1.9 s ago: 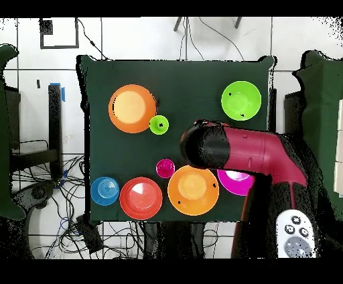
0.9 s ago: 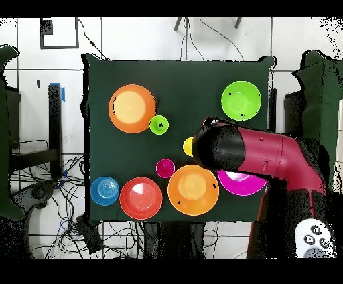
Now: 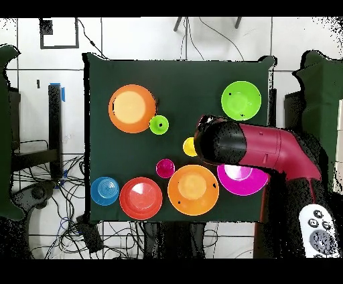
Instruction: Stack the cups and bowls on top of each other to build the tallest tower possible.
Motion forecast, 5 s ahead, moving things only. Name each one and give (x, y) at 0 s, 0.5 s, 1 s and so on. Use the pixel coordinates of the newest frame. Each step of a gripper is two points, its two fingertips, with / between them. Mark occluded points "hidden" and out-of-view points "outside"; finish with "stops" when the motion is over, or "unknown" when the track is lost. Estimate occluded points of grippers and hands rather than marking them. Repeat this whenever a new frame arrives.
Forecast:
gripper: (215, 121)/(227, 125) (213, 118)/(226, 122) (212, 117)/(224, 121) (208, 119)/(220, 122) (206, 122)/(217, 125) (206, 123)/(217, 126) (207, 121)/(218, 124) (207, 121)/(218, 124) (205, 123)/(216, 125) stops

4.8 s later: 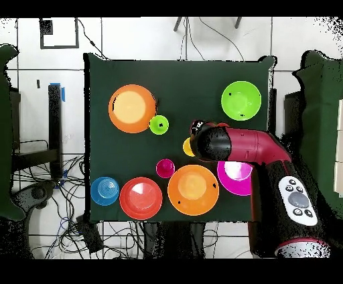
gripper: (203, 124)/(214, 127) (204, 123)/(215, 126) (208, 119)/(219, 122) (209, 119)/(221, 122) (212, 122)/(224, 124) (219, 124)/(230, 126) (221, 124)/(233, 127) (221, 124)/(233, 127) (221, 128)/(232, 131) (219, 138)/(230, 140) (218, 141)/(229, 144)

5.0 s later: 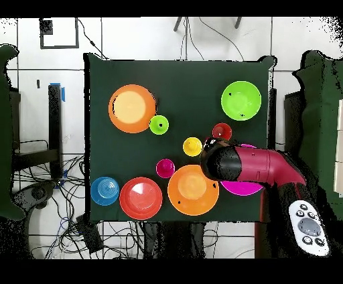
gripper: (218, 141)/(229, 144) (215, 144)/(226, 147) (212, 147)/(223, 149) (211, 148)/(221, 151) (211, 148)/(221, 151) (212, 147)/(222, 150) (212, 144)/(222, 147) (215, 144)/(217, 144) (216, 144)/(216, 144) (213, 143)/(219, 145) (211, 143)/(221, 145)

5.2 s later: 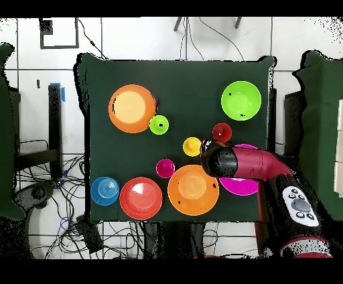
gripper: (212, 143)/(222, 145) (216, 142)/(226, 145) (222, 140)/(233, 143) (222, 140)/(233, 143) (223, 141)/(233, 144) (227, 143)/(237, 147) (229, 143)/(239, 147) (226, 141)/(236, 145) (220, 144)/(229, 148) (218, 148)/(227, 152) (220, 150)/(230, 154)

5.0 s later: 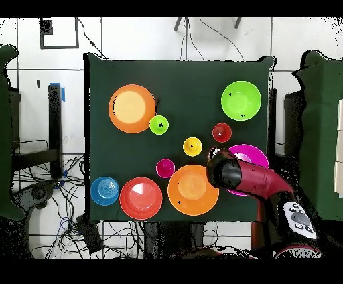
gripper: (220, 150)/(230, 154) (215, 152)/(224, 157) (213, 155)/(222, 160) (212, 157)/(221, 162) (213, 157)/(222, 162) (216, 158)/(225, 163) (217, 159)/(226, 164) (215, 161)/(223, 166) stops

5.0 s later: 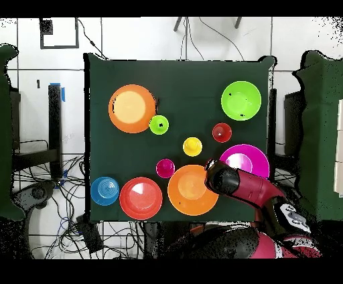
gripper: (215, 164)/(223, 169) (216, 163)/(225, 168) (220, 158)/(229, 163) (221, 156)/(229, 161) (221, 156)/(229, 161) (223, 154)/(232, 159) (226, 152)/(235, 157) (227, 153)/(234, 157) (229, 157)/(229, 157) (230, 157)/(230, 157) (234, 157)/(234, 157)

